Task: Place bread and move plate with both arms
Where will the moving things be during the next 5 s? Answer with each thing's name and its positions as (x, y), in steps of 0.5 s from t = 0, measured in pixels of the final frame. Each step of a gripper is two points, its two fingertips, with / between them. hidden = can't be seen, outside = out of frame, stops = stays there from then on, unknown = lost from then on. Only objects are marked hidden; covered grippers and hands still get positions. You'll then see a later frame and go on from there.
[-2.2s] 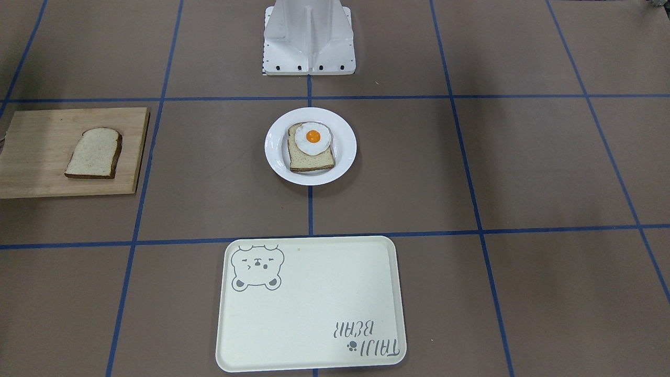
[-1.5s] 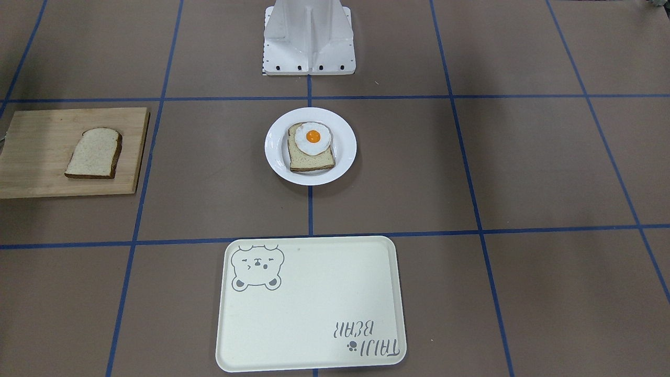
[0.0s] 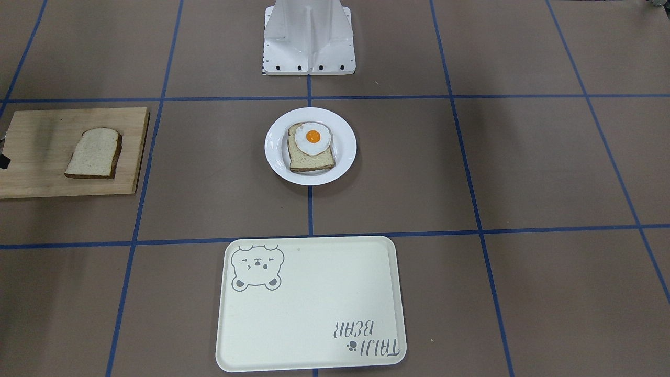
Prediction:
plain bread slice: (94, 153) (94, 153) (94, 153) (94, 153) (94, 153) (94, 153) (95, 153) (94, 148) (110, 144) (167, 141) (223, 138)
robot's right gripper: (2, 168)/outside (67, 167)/(35, 171) (82, 167)/(59, 171) (83, 167)/(64, 169) (82, 166)/(65, 168) (86, 167)/(71, 169) (83, 167)/(79, 168) (85, 162)/(81, 162) (72, 149)/(69, 149) (88, 148)/(85, 150) (178, 155)/(175, 156)

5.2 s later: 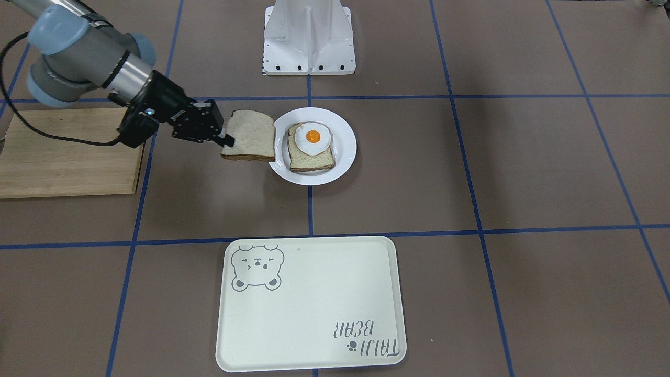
plain bread slice: (249, 136) (275, 137) (300, 139) (313, 140) stops
robot's left gripper: outside outside outside outside outside outside (624, 151)/(589, 136) (548, 141)/(522, 128) (476, 135)/(452, 122) (402, 127)/(379, 115) (360, 130)/(342, 122)
robot's right gripper: (228, 147)/(225, 148) (287, 133)/(285, 135) (296, 145)/(293, 146) (299, 152)/(295, 154) (296, 153)/(270, 165) (213, 191)/(173, 199) (55, 220)/(1, 230) outside outside outside outside

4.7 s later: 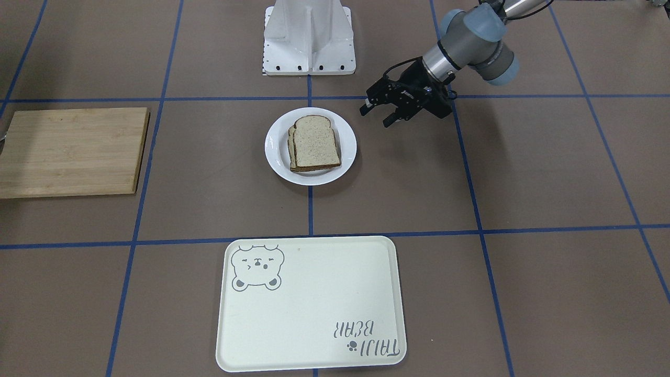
plain bread slice: (315, 142) (315, 142) (313, 143) (310, 143) (308, 143) (307, 143) (307, 143) (305, 142) (302, 141) (311, 169) (323, 208)
white round plate: (311, 147) (311, 147) (309, 147) (306, 147) (303, 148) (303, 148) (303, 148) (301, 146) (299, 144) (306, 171) (316, 207)
bread slice with fried egg: (311, 148) (311, 148) (309, 148) (306, 148) (304, 149) (304, 149) (304, 149) (302, 148) (300, 146) (307, 173) (316, 210)
robot's left gripper: (381, 127)/(359, 115) (354, 131)/(342, 125) (353, 133)/(343, 128) (349, 137)/(340, 134) (343, 139)/(338, 137) (344, 140)/(339, 138) (343, 140)/(339, 138) (340, 138)/(337, 137) (336, 132)/(335, 132) (335, 130)/(334, 129) (351, 156)/(350, 156)

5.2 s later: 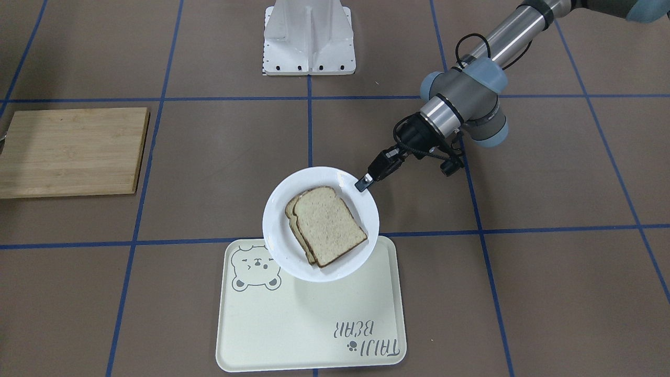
plain bread slice: (329, 226) (328, 286) (325, 313) (320, 309) stops
white round plate: (320, 224) (321, 283) (318, 311) (313, 309) stops
bread slice with fried egg: (320, 227) (320, 286) (318, 313) (312, 311) stops
robot's left gripper: (357, 187)/(357, 187) (353, 245)/(353, 245) (340, 266)/(339, 267) (333, 259)/(329, 262) (344, 235)/(329, 239) (367, 205)/(338, 199) (424, 189)/(386, 180) (568, 184)/(523, 170) outside/(654, 146) outside outside

